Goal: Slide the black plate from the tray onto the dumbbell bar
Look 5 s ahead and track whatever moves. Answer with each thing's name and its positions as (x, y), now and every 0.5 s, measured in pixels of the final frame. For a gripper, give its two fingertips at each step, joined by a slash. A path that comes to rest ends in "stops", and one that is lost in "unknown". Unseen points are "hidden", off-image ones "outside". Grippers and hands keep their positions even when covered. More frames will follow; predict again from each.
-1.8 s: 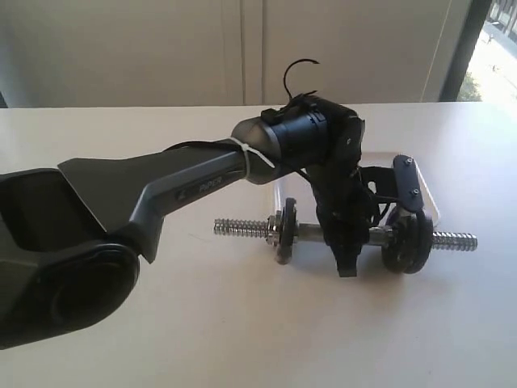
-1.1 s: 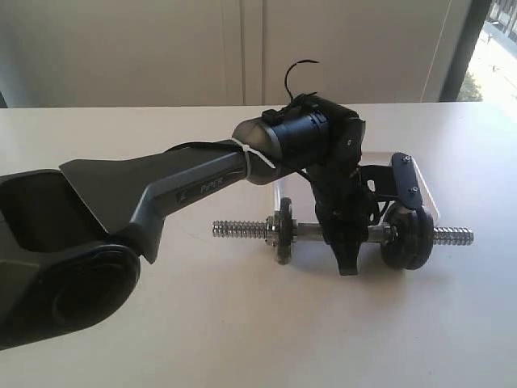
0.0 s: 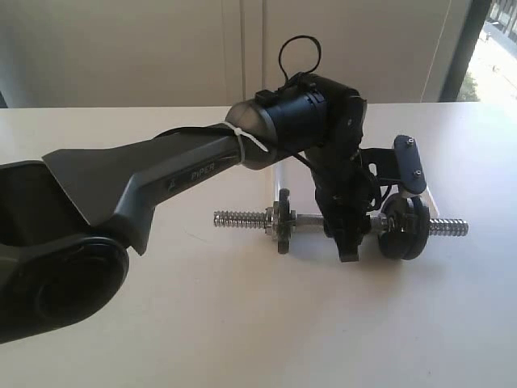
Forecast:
robot's left gripper: (351, 210)/(359, 244) (348, 208)/(356, 243) (341, 203)/(350, 237) (296, 149)/(312, 181) (260, 57)/(262, 59) (101, 92)/(104, 95) outside outside outside outside outside

